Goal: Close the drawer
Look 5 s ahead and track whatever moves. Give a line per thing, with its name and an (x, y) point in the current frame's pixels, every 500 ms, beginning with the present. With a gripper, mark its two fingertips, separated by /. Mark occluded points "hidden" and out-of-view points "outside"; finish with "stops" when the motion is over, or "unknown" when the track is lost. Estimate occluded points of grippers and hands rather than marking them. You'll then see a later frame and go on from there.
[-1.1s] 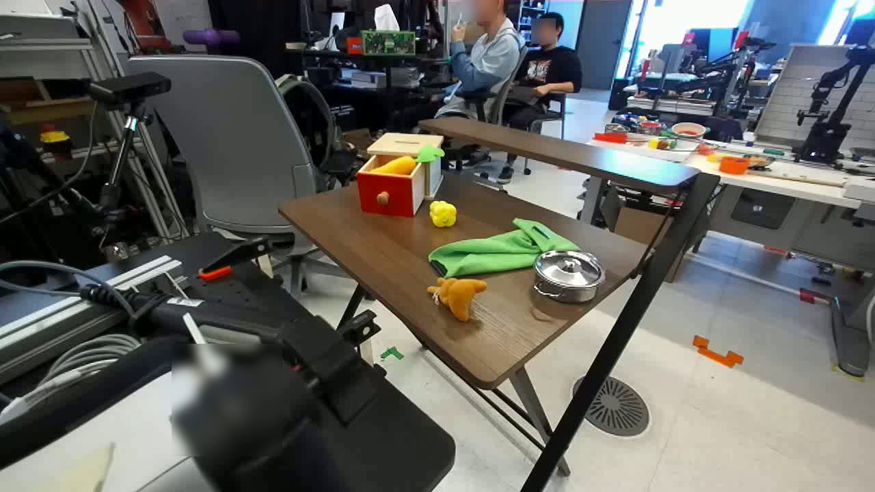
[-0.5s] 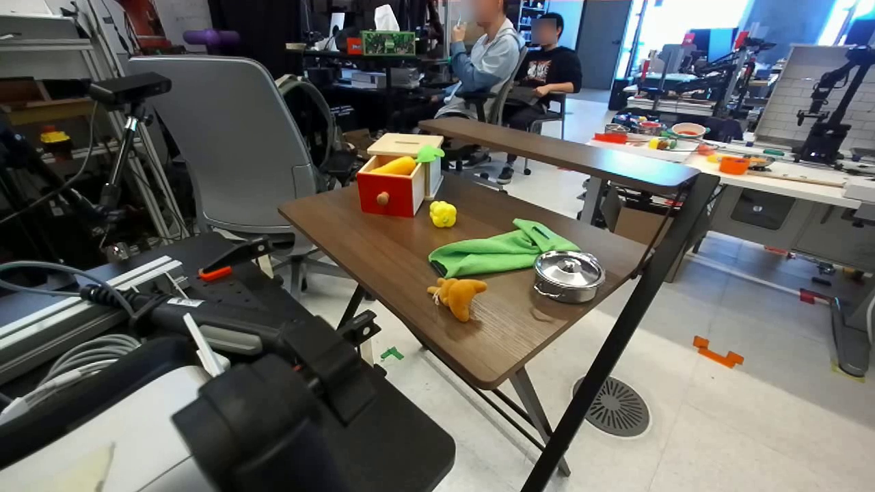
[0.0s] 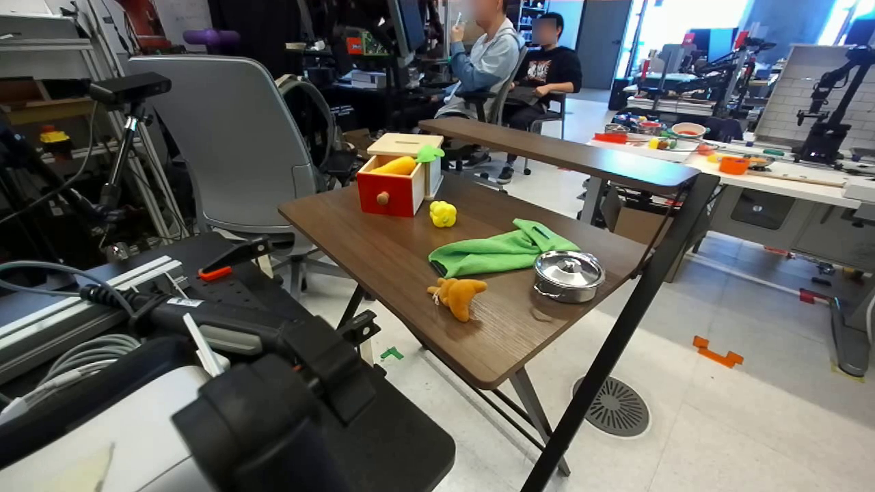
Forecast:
gripper: (401, 85)/(349, 73) (373, 139)/(326, 120) (384, 202)/(340, 185) (384, 204)/(340, 188) (381, 199)/(336, 186) (395, 205)/(351, 197) (402, 201)/(360, 196) (404, 200)/(363, 195) (402, 196)/(362, 191) (406, 188)/(366, 184) (409, 182)/(369, 178)

